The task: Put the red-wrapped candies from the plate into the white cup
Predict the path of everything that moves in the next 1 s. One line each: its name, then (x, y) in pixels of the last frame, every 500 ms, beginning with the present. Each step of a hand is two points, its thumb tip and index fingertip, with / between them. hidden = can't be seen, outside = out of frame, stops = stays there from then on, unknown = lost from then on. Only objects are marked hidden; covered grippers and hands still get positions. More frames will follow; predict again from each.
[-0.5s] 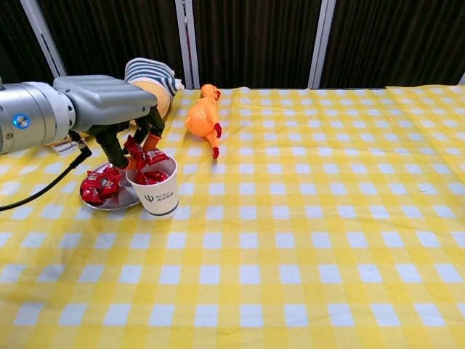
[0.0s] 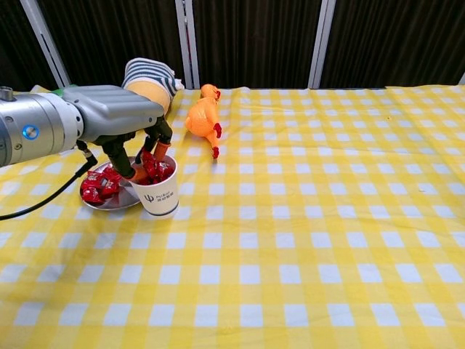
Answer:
silver five-fingered robot hand: (145, 175)/(158, 159) (143, 165)/(162, 144) (130, 157)/(155, 126)

